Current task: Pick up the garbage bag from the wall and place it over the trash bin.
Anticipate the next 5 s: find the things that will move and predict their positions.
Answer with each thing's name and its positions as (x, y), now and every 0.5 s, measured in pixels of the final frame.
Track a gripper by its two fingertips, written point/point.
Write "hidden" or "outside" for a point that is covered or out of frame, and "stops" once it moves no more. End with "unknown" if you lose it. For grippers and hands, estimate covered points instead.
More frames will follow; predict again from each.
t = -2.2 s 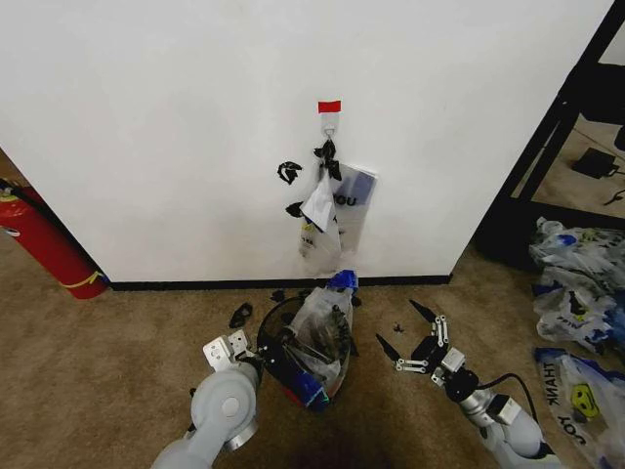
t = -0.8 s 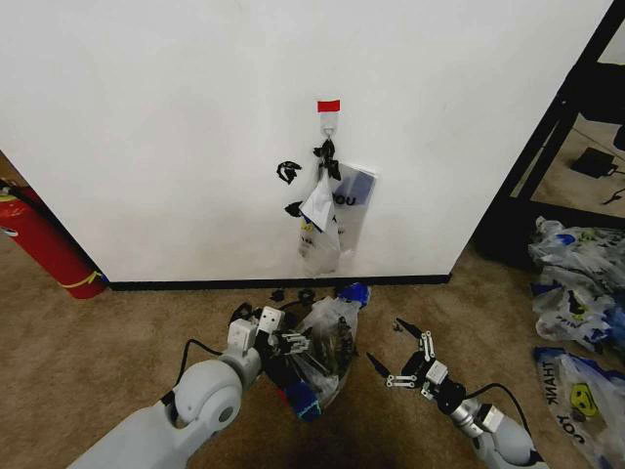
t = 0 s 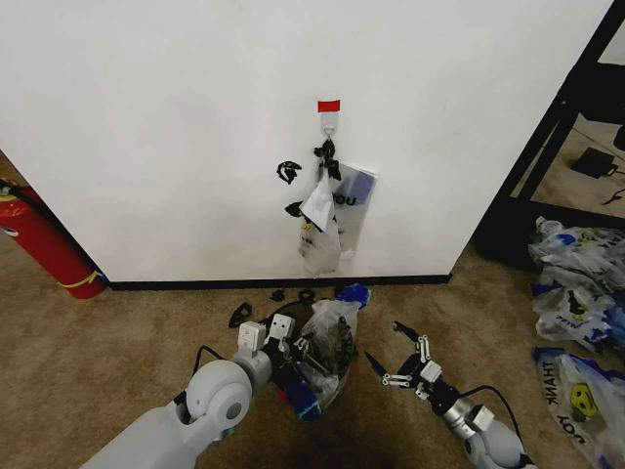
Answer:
translucent garbage bag with blue edge: (325, 350) (323, 351) (320, 353) (317, 355) (315, 354) (314, 355) (316, 353) (324, 342) (332, 335) (336, 329) (334, 326)
red trash bin with black rim: (305, 352) (306, 352) (307, 352) (309, 353) (308, 352) (308, 352) (311, 351) (325, 342) (339, 335) (348, 328) (348, 325)
robot's left gripper: (303, 333)/(312, 335) (292, 334)/(292, 334) (289, 334)/(289, 334) (288, 332)/(288, 332) (278, 328)/(278, 328) (276, 325)/(276, 325) (278, 328)/(278, 328) (280, 326)/(280, 326) (260, 321)/(260, 321) (263, 327)/(268, 328) (284, 300)/(302, 323)
robot's right gripper: (395, 324)/(370, 353) (382, 333)/(356, 355) (358, 319)/(330, 332) (380, 327)/(353, 343) (357, 323)/(329, 336) (344, 335)/(327, 341) (345, 339)/(341, 340) (353, 318)/(353, 318) (380, 311)/(379, 311) (384, 306)/(384, 306) (384, 300)/(383, 300)

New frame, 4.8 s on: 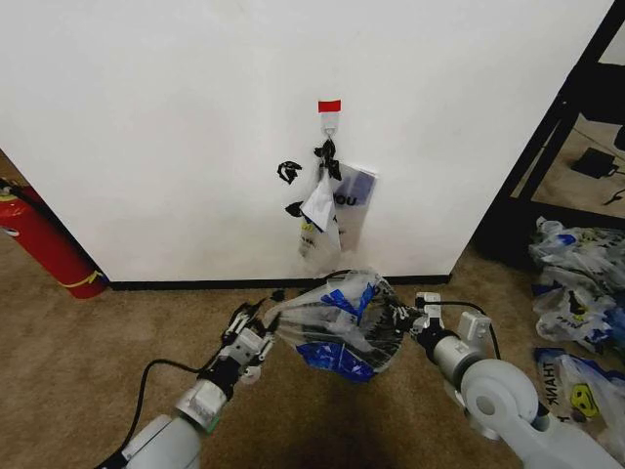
translucent garbage bag with blue edge: (337, 325) (330, 328) (324, 331) (320, 334) (316, 337) (311, 342) (311, 341) (319, 326) (333, 304) (332, 301) (329, 299)
red trash bin with black rim: (352, 323) (342, 326) (334, 329) (332, 330) (329, 331) (326, 337) (324, 336) (331, 323) (345, 303) (344, 300) (341, 299)
robot's left gripper: (261, 303)/(275, 313) (304, 295)/(320, 330) (320, 298)/(327, 325) (323, 304)/(327, 314) (310, 291)/(311, 291) (277, 281)/(277, 281) (265, 289)/(265, 289) (254, 282)/(265, 286) (218, 308)/(250, 309) (279, 343)/(317, 346) (301, 332)/(324, 335)
robot's right gripper: (389, 299)/(388, 299) (378, 302)/(377, 302) (365, 300)/(365, 300) (362, 299)/(361, 299) (363, 304)/(362, 304) (354, 300)/(353, 300) (359, 296)/(359, 296) (361, 299)/(360, 299) (388, 291)/(388, 290) (388, 288)/(387, 288) (380, 287)/(379, 286)

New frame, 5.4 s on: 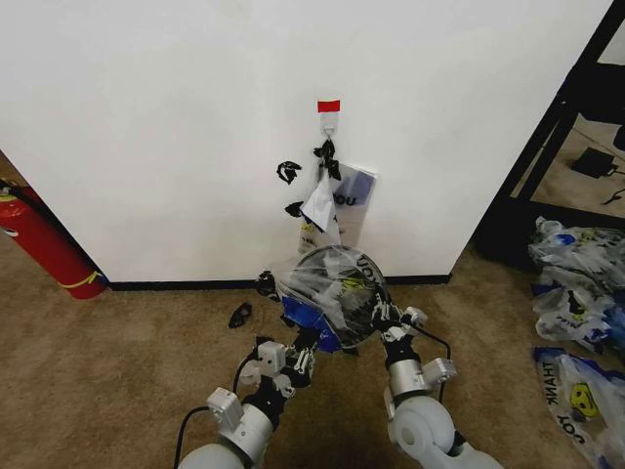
translucent garbage bag with blue edge: (327, 298) (327, 296) (327, 295) (326, 296) (326, 296) (327, 295) (327, 294) (328, 293) (329, 292) (320, 303) (293, 323)
red trash bin with black rim: (339, 298) (338, 296) (338, 295) (337, 296) (337, 296) (337, 295) (337, 294) (336, 293) (334, 291) (322, 302) (295, 322)
robot's left gripper: (312, 331)/(319, 332) (318, 328)/(318, 328) (309, 327)/(320, 330) (310, 324)/(328, 329) (320, 323)/(320, 323) (304, 317)/(304, 317) (293, 328)/(293, 328) (283, 338)/(283, 338) (272, 347)/(272, 347) (232, 327)/(250, 331) (269, 323)/(286, 326)
robot's right gripper: (380, 285)/(379, 284) (380, 284)/(379, 283) (380, 282)/(379, 282) (377, 283)/(377, 283) (378, 283)/(377, 283) (384, 282)/(384, 281) (385, 280)/(385, 280) (379, 286)/(379, 285) (373, 285)/(373, 285) (379, 281)/(379, 281) (326, 303)/(325, 303)

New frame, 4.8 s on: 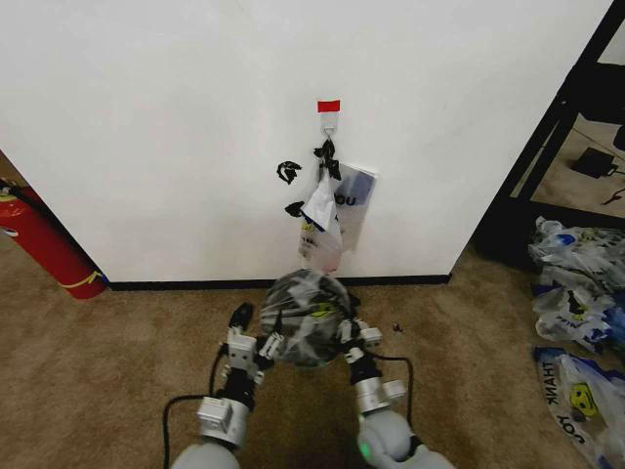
translucent garbage bag with blue edge: (307, 319) (273, 329) (261, 346) (248, 363) (244, 370) (241, 374) (245, 372) (270, 353) (295, 335) (305, 328) (305, 329)
red trash bin with black rim: (307, 319) (277, 327) (264, 343) (250, 358) (246, 365) (243, 369) (247, 366) (270, 349) (293, 332) (302, 326) (302, 328)
robot's left gripper: (253, 309)/(278, 313) (269, 331)/(273, 331) (253, 343)/(253, 343) (241, 343)/(241, 343) (240, 338)/(240, 338) (244, 346)/(244, 346) (245, 332)/(245, 332) (277, 347)/(277, 347) (251, 319)/(262, 320) (227, 321)/(263, 327) (221, 349)/(260, 361)
robot's right gripper: (344, 300)/(343, 300) (310, 311)/(310, 311) (295, 320)/(294, 320) (289, 333)/(289, 333) (285, 345)/(284, 345) (290, 333)/(290, 333) (281, 350)/(280, 350) (295, 333)/(295, 334) (335, 304)/(335, 304) (352, 292)/(351, 292) (359, 288)/(359, 289)

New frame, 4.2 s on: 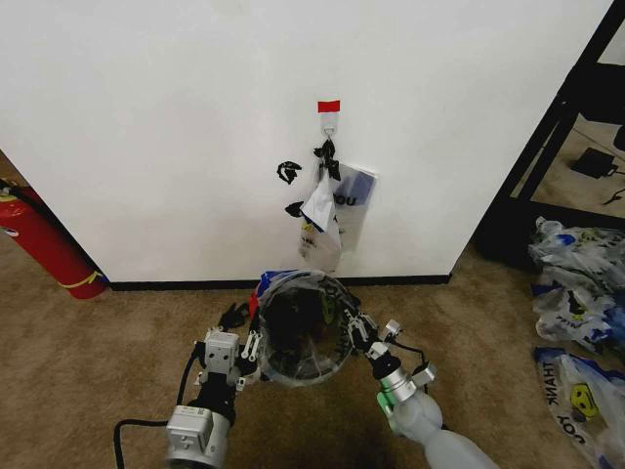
translucent garbage bag with blue edge: (305, 327) (305, 328) (305, 329) (306, 329) (310, 322) (315, 326) (321, 332) (326, 337) stops
red trash bin with black rim: (303, 325) (302, 327) (301, 328) (302, 328) (309, 322) (315, 327) (321, 335) (325, 341) stops
robot's left gripper: (234, 308)/(257, 311) (216, 325)/(258, 334) (226, 349)/(266, 362) (235, 346)/(273, 360) (232, 363)/(270, 378) (210, 358)/(248, 369) (212, 362)/(251, 372) (214, 363)/(254, 373) (215, 363)/(254, 373) (194, 284)/(240, 285) (153, 264)/(205, 264)
robot's right gripper: (344, 297)/(343, 297) (357, 291)/(357, 292) (356, 291)/(355, 291) (344, 301)/(344, 302) (353, 297)/(353, 297) (360, 322)/(359, 322) (371, 330)/(369, 329) (373, 329)/(356, 323) (382, 330)/(355, 323) (454, 277)/(407, 281) (501, 301)/(443, 299)

